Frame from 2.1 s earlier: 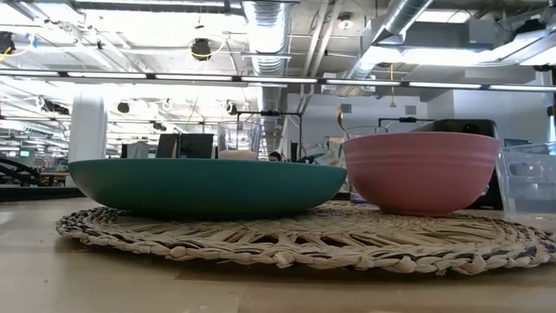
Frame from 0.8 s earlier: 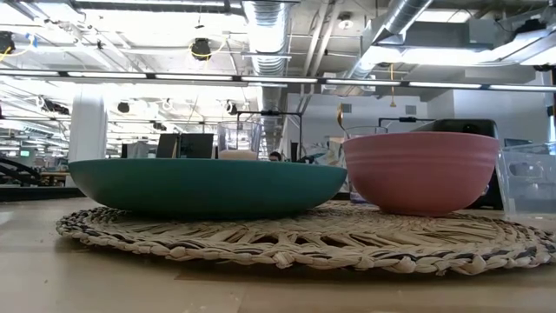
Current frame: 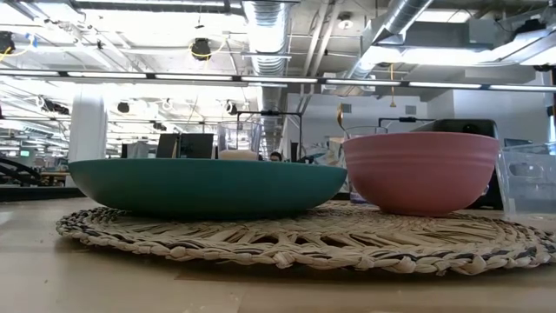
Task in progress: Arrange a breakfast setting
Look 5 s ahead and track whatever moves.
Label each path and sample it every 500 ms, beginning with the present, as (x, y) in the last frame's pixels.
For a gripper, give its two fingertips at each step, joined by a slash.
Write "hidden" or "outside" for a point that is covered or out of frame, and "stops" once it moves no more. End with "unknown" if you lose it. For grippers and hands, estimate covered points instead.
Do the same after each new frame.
orange Pumpkin O's cereal box: hidden (193, 2) (262, 11) (272, 23) (280, 37) (283, 39) (284, 38) (289, 39) (296, 39) (298, 34) (298, 30)
robot's left gripper: outside outside outside (210, 7)/outside (222, 17)/outside (224, 14)/outside (224, 14)/outside (222, 6)/outside (244, 9)/outside (241, 3)/outside (238, 1)/outside

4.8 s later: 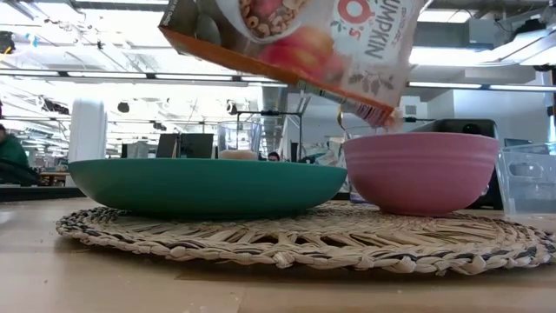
orange Pumpkin O's cereal box: (300, 30) (295, 30) (290, 30) (287, 30) hidden hidden hidden hidden hidden hidden hidden
robot's left gripper: outside (225, 19)/outside (222, 27)/outside (222, 26)/outside outside outside outside outside outside outside outside

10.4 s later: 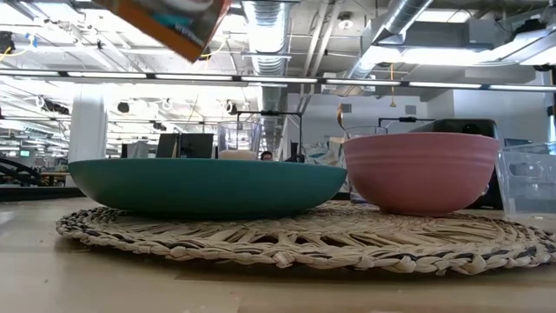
orange Pumpkin O's cereal box: (174, 10) (163, 42) (147, 74) (141, 96) (139, 115) (140, 117) (142, 118) stops
robot's left gripper: outside (132, 42)/(146, 35) (121, 88)/(138, 83) (107, 124)/(124, 120) (111, 145)/(129, 142) (109, 155)/(127, 152) (105, 163)/(131, 159) (100, 178)/(130, 174) (97, 188)/(124, 183) (87, 176)/(103, 164) (92, 98)/(87, 39)

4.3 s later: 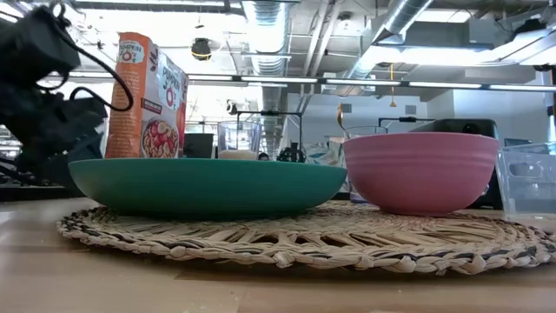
robot's left gripper: (93, 184)/(114, 176) (75, 153)/(79, 119) (131, 2)/outside outside outside outside outside outside stops
robot's right gripper: outside outside outside outside outside/(419, 14) (397, 53)/(415, 62) (408, 96)/(428, 97) (412, 113)/(431, 114) (416, 128)/(434, 127) (418, 134)/(437, 133) (421, 134)/(435, 134)

